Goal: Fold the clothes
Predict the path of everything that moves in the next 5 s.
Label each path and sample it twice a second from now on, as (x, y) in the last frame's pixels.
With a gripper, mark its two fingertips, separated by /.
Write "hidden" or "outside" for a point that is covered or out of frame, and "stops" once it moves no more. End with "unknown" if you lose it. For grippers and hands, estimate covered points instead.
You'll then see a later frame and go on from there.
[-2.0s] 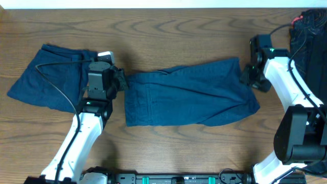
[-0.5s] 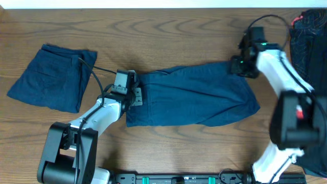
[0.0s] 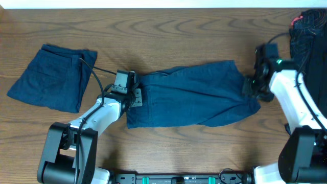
navy blue shorts: (193, 97) (192, 97) (192, 97) (192, 97) (194, 99) (186, 99) (174, 95) (166, 87) (161, 93) (164, 93) (165, 90)
robot's left gripper: (130, 97)/(140, 97) (130, 98)/(139, 97) (115, 103)/(138, 100) (124, 103)/(144, 98) (145, 107)/(147, 107) (135, 104)/(135, 104) (127, 95)/(127, 95) (125, 88)/(126, 87) (128, 77)/(128, 77) stops
robot's right gripper: (243, 95)/(257, 99) (236, 107)/(249, 111) (236, 106)/(250, 110) (236, 106)/(250, 111) (236, 106)/(250, 111) (235, 107)/(250, 112) (204, 91)/(216, 91) (166, 98)/(175, 95) (142, 114)/(150, 108) (144, 114)/(154, 108) (196, 98)/(208, 98)

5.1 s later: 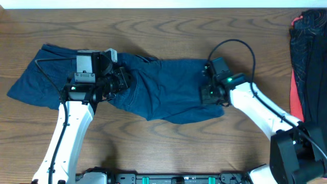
navy blue shorts: (166, 89) (167, 86) (176, 80) (182, 83) (182, 86) (182, 87) (182, 87) (180, 91) (177, 97) (176, 97) (175, 101)
robot's left gripper: (130, 77)/(131, 77) (133, 74)/(134, 73) (156, 67)/(157, 67) (176, 70)/(176, 70) (177, 70)/(186, 68) (155, 69)/(164, 67) (154, 80)/(163, 77) (153, 96)/(160, 94) (160, 126)/(168, 124) (137, 72)/(153, 70) (140, 84)/(150, 83)
robot's right gripper: (202, 98)/(214, 97) (207, 100)/(217, 99) (198, 100)/(207, 98) (195, 102)/(204, 100) (198, 108)/(208, 106) (209, 80)/(221, 78) (198, 92)/(208, 90) (203, 92)/(215, 91) (204, 83)/(218, 82) (209, 90)/(219, 89) (198, 113)/(207, 111)

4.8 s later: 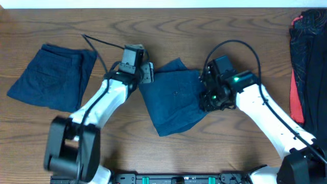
navy blue shorts: (176, 97) (174, 108) (175, 108) (176, 108) (175, 107) (173, 106) (172, 104) (168, 101) (166, 100) (165, 99) (163, 98)
robot's left gripper: (135, 71)/(150, 70) (140, 105)/(144, 105) (141, 102)/(152, 101) (149, 82)/(162, 82) (163, 88)/(166, 89) (164, 82)/(164, 82) (153, 85)/(154, 85) (147, 85)/(147, 84) (146, 85)/(147, 84) (146, 84)/(147, 84) (145, 87)/(145, 87)
robot's right gripper: (200, 107)/(209, 105) (198, 109)/(207, 107) (197, 102)/(209, 100) (202, 93)/(217, 90) (214, 96)/(230, 95) (217, 94)/(232, 95) (215, 97)/(227, 100) (207, 93)/(218, 96) (200, 94)/(210, 96) (196, 91)/(206, 90) (197, 93)/(207, 90)

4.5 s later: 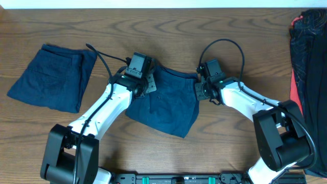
navy blue shorts: (165, 99) (163, 98) (162, 97) (161, 96) (161, 96) (160, 96) (161, 96) (149, 93) (119, 83) (90, 73) (73, 62)
robot's left gripper: (146, 84)/(147, 84) (145, 87)/(145, 87) (135, 86)/(135, 86) (134, 83)/(141, 80) (125, 79)/(142, 76) (120, 75)/(141, 72) (133, 80)/(149, 78) (143, 83)/(143, 83) (91, 65)/(91, 65) (56, 58)/(56, 58) (47, 49)/(48, 49)
robot's right gripper: (196, 91)/(206, 90) (197, 93)/(207, 90) (196, 91)/(206, 88) (197, 91)/(206, 89) (197, 92)/(206, 89) (197, 92)/(207, 89) (197, 92)/(207, 89) (198, 92)/(208, 90) (215, 91)/(228, 90) stops

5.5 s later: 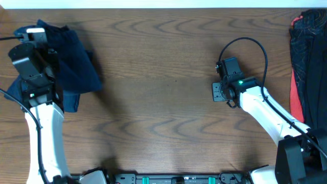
navy blue shorts: (64, 59) (59, 67) (62, 69) (64, 70) (66, 73) (65, 75) (63, 76) stops
robot's left gripper: (33, 51)/(34, 51) (21, 64)/(22, 64) (11, 67)/(36, 55) (54, 66)/(60, 61) (90, 87)/(94, 83) (87, 90)/(97, 82) (107, 86)/(130, 82) (108, 113)/(134, 114) (80, 110)/(113, 111) (77, 113)/(110, 114) (77, 113)/(110, 114)
robot's right gripper: (216, 92)/(229, 91) (216, 92)/(229, 91) (217, 94)/(230, 93) (217, 94)/(230, 93) (217, 94)/(230, 93) (217, 95)/(231, 94) (204, 93)/(227, 92) (228, 80)/(253, 84) (246, 93)/(275, 97) (247, 107)/(277, 112) (246, 115)/(275, 121)

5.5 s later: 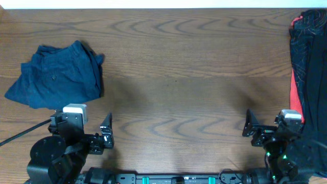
robot's left gripper: (77, 113)/(110, 114) (77, 113)/(110, 115) (77, 113)/(110, 115) (77, 113)/(110, 115) (70, 122)/(104, 122) (83, 115)/(112, 114) (87, 105)/(114, 103) stops
robot's right gripper: (248, 110)/(278, 113) (242, 99)/(271, 98) (237, 103)/(264, 101) stops

